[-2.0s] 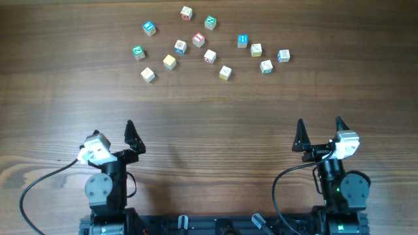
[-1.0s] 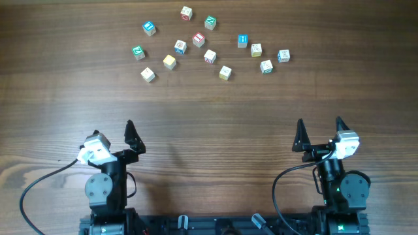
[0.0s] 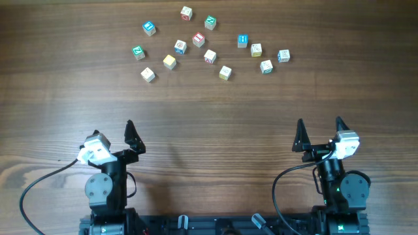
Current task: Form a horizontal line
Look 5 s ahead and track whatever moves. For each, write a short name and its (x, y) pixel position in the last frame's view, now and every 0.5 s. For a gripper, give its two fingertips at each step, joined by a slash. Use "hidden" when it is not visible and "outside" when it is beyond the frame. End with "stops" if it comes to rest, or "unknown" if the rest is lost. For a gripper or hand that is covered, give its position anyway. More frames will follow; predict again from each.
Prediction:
robot's left gripper: (98, 131)/(129, 122) (98, 131)/(129, 122) (98, 131)/(129, 122) (98, 131)/(129, 122) (98, 131)/(129, 122) (88, 127)/(122, 117) (39, 48)/(87, 32) (92, 30)/(125, 16) (106, 18)/(109, 17) (119, 42)/(119, 42) (138, 40)/(138, 40)

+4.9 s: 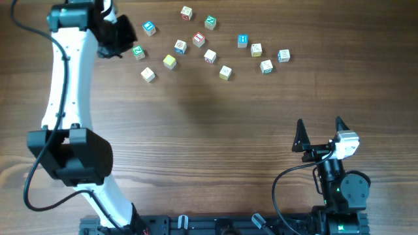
green letter Z block: (138, 53) hidden (138, 53) hidden hidden (138, 53) (138, 53) hidden hidden hidden (170, 119)
robot's left gripper: (131, 45)/(131, 45) (164, 49)/(165, 48) (164, 47)/(173, 43) (158, 49)/(177, 42) (157, 50)/(181, 41) (127, 49)/(147, 39) (135, 53)/(144, 49) (118, 27)/(127, 23) (107, 82)/(116, 78) (147, 95)/(157, 94) (163, 113)/(172, 112)

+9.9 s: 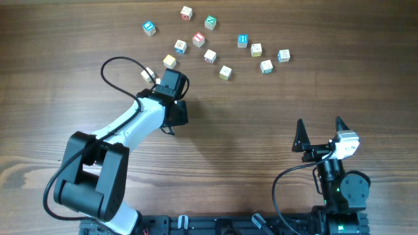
robot's left gripper: (169, 119)/(179, 117) (169, 117)/(179, 117) (170, 117)/(179, 116) (169, 116)/(180, 116) (166, 115)/(184, 114) (139, 29)/(140, 29) (131, 62)/(152, 56) (163, 116)/(190, 112) (171, 116)/(183, 115) (169, 115)/(182, 114) (161, 116)/(190, 114)

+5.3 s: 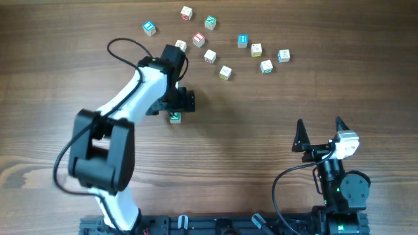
white block with blue side: (180, 47) (180, 47) (180, 47) (180, 47) (180, 47) hidden hidden hidden hidden (195, 108) hidden
robot's left gripper: (159, 112)/(189, 110) (142, 87)/(173, 80) (140, 39)/(168, 34) outside (168, 39)/(183, 38) (172, 48)/(186, 47) (174, 45)/(184, 44) (173, 43)/(181, 43) (160, 22)/(169, 22) (190, 98)/(198, 98) (192, 118)/(200, 117)

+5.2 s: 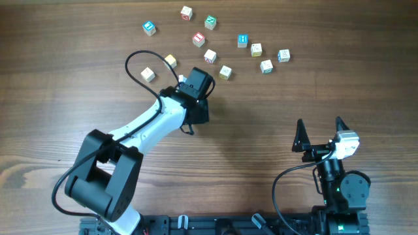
robot's left gripper: (191, 115)/(199, 114) (190, 114)/(200, 114) (187, 107)/(199, 106) (207, 105)/(207, 105) (205, 115)/(205, 115) (200, 114)/(200, 114) (198, 115)/(198, 115) (197, 116)/(198, 116) (197, 115)/(197, 115) (196, 114)/(196, 114) (192, 114)/(192, 114)

